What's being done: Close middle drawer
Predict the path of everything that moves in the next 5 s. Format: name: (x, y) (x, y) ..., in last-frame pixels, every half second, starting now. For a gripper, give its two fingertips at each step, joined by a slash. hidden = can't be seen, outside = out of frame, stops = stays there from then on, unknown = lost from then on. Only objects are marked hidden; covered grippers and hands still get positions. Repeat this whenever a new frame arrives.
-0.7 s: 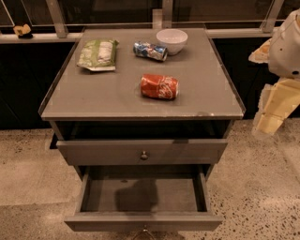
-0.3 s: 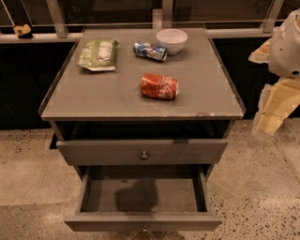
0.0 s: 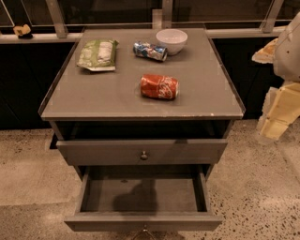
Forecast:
robot gripper: (253, 58)/(263, 141) (264, 83)/(278, 183) (266, 115)/(279, 212) (264, 151)/(274, 233) (257, 167)/(262, 238) (251, 173)/(252, 238) (252, 177)/(254, 238) (246, 191)/(250, 238) (241, 205)/(245, 238) (235, 216)/(239, 238) (225, 221)/(227, 238)

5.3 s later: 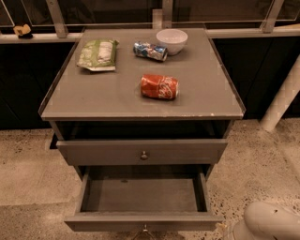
grey drawer with metal knob: (144, 198) (144, 198) (144, 198) (144, 198) (144, 198) (144, 194) (144, 182) (144, 181) (144, 178) (144, 171) (144, 165)
robot gripper: (217, 225)/(218, 238) (217, 231)/(217, 238) (217, 238)/(216, 238) (210, 235)/(207, 238) (205, 230)/(200, 238) (203, 221)/(195, 238) (202, 208)/(193, 238) (200, 207)/(190, 238) (196, 202)/(184, 238) (192, 193)/(178, 229) (188, 184)/(170, 217)

